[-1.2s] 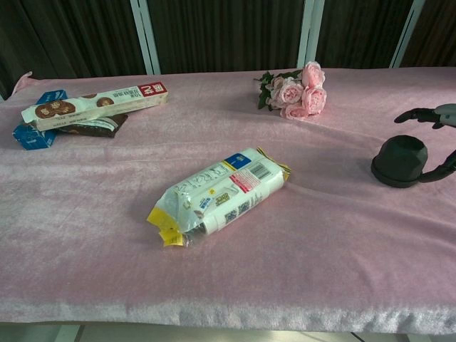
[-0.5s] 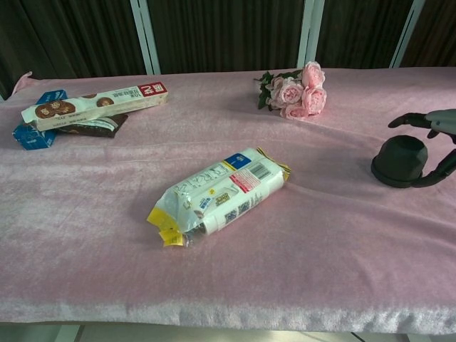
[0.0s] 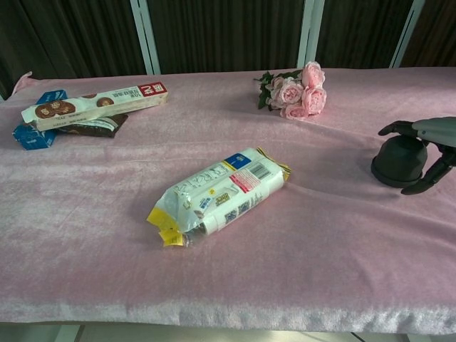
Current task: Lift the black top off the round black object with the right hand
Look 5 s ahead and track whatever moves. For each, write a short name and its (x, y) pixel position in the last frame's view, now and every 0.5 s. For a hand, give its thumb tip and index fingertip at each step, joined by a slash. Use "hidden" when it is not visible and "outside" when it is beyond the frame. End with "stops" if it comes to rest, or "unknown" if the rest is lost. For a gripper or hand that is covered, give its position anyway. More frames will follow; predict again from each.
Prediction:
black dome-shaped dice cup: (400, 158) (398, 157) (398, 162) (404, 148) (409, 95) (427, 68) (429, 88) (420, 54) (411, 113) (401, 161) (398, 164)
round black base tray: (396, 171) (394, 170) (395, 175) (398, 161) (398, 109) (415, 84) (419, 104) (404, 71) (400, 128) (396, 174) (393, 176)
right robot hand: (402, 192)/(379, 134) (393, 192)/(370, 133) (390, 189)/(380, 146) (394, 175)/(385, 136) (394, 123)/(391, 81) (408, 98)/(409, 52) (415, 120)/(411, 71) (399, 83)/(402, 33) (396, 140)/(392, 95) (397, 189)/(379, 138) (403, 187)/(376, 126)

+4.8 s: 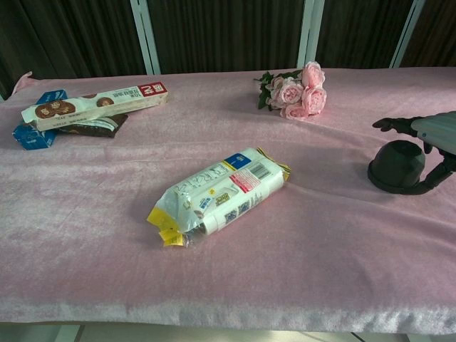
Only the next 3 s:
black dome-shaped dice cup: (398, 164) (398, 164) (397, 159) (409, 149) (455, 148) (455, 181) (455, 181)
right robot hand: (400, 192)/(373, 126) (406, 181)/(381, 125) (403, 177)/(389, 130) (400, 170)/(394, 126) outside outside outside

